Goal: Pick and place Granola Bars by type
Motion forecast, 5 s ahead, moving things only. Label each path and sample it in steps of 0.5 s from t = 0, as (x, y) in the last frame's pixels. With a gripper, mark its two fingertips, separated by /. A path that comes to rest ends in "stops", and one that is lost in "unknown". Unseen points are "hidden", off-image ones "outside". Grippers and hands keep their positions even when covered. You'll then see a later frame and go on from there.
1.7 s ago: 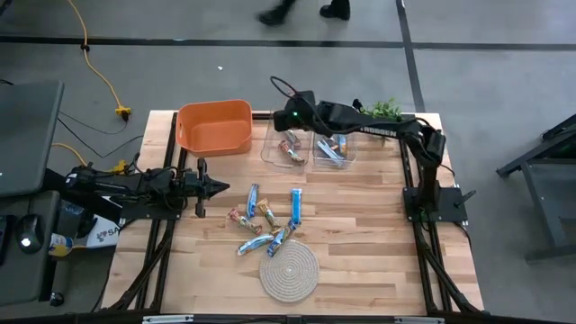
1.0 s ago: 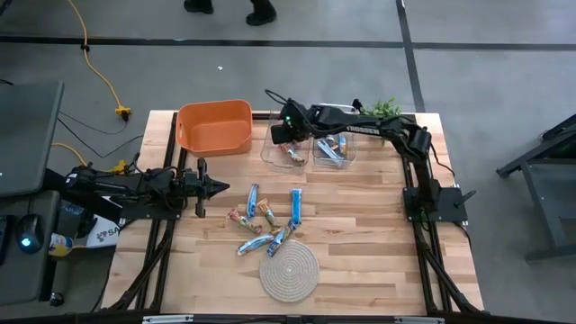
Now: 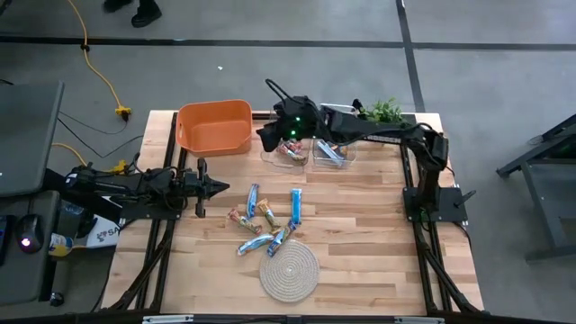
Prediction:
robot's right gripper: (256, 132)/(263, 128) (254, 153)/(260, 145) (254, 191)/(258, 181) (266, 209)/(273, 201) (268, 216)/(275, 209) (262, 216)/(269, 210) (263, 217)/(272, 209) (265, 222)/(274, 212) (265, 220)/(273, 208) (264, 223)/(272, 212) (266, 225)/(274, 213)

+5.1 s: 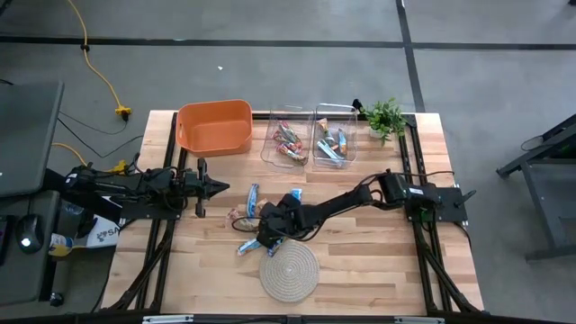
orange and green granola bar: (268, 213) (268, 213) (268, 213) (267, 213) hidden hidden (245, 187) (243, 151) (293, 102) hidden hidden
robot's right gripper: (266, 226)/(274, 214) (268, 228)/(275, 218) (269, 226)/(275, 219) (272, 223)/(276, 220) (273, 220)/(276, 217) (260, 205)/(263, 202) (245, 196)/(247, 193) (244, 161)/(248, 157) (291, 112)/(295, 110) (334, 102)/(338, 100) (336, 130)/(340, 129)

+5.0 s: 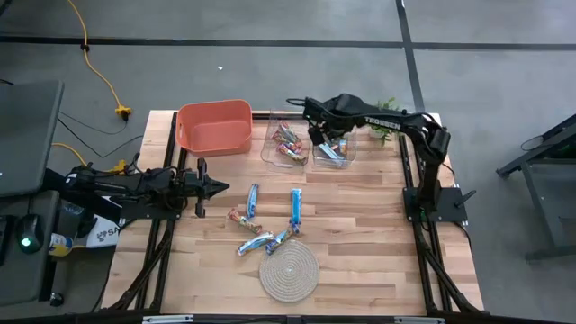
robot's right gripper: (336, 130)/(340, 129) (331, 136)/(334, 134) (329, 136)/(335, 134) (325, 135)/(332, 132) (311, 121)/(319, 118) (295, 116)/(303, 112) (264, 139)/(270, 134) (247, 164)/(251, 156) (244, 185)/(249, 175) (246, 204)/(250, 195) (236, 217)/(240, 208)

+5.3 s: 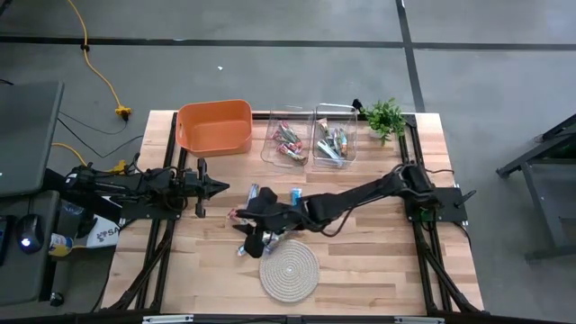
robot's right gripper: (233, 227)/(236, 218) (239, 227)/(242, 218) (248, 231)/(253, 218) (250, 234)/(254, 221) (248, 231)/(254, 219) (246, 230)/(252, 218) (246, 235)/(253, 224) (249, 236)/(255, 225) (251, 234)/(255, 226) (250, 235)/(253, 229) (245, 239)/(247, 235)

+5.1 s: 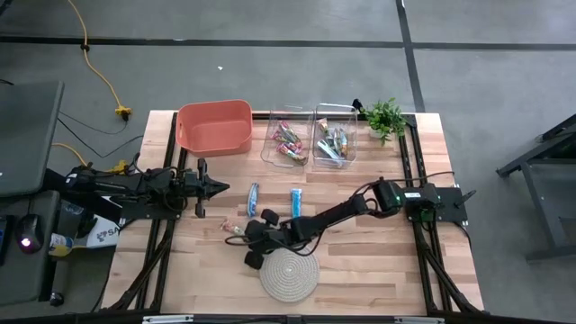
pink and green granola bar: (238, 231) (222, 244) (216, 225) (233, 162) (265, 113) hidden hidden hidden hidden (287, 147) (287, 147)
robot's right gripper: (244, 240)/(246, 236) (230, 254)/(231, 249) (221, 242)/(222, 236) (235, 171)/(239, 165) (266, 123)/(272, 121) (285, 125)/(290, 124) (288, 138)/(293, 137) (287, 145)/(292, 144) (285, 147)/(293, 144) (276, 142)/(284, 137) (256, 140)/(262, 135)

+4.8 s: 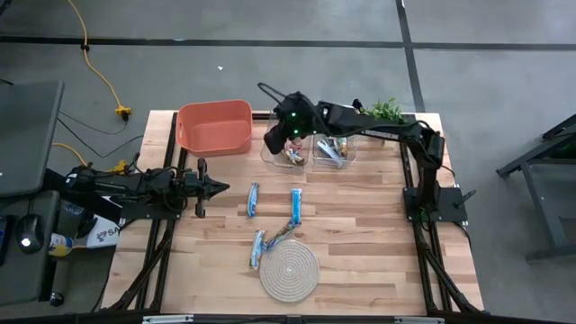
robot's right gripper: (265, 137)/(271, 131) (244, 174)/(246, 167) (242, 203)/(247, 193) (246, 242)/(253, 235) (245, 243)/(253, 239) (252, 242)/(264, 236) (254, 238)/(266, 233) (253, 241)/(264, 237) (250, 240)/(261, 236) (252, 238)/(258, 235) (251, 236)/(253, 235)

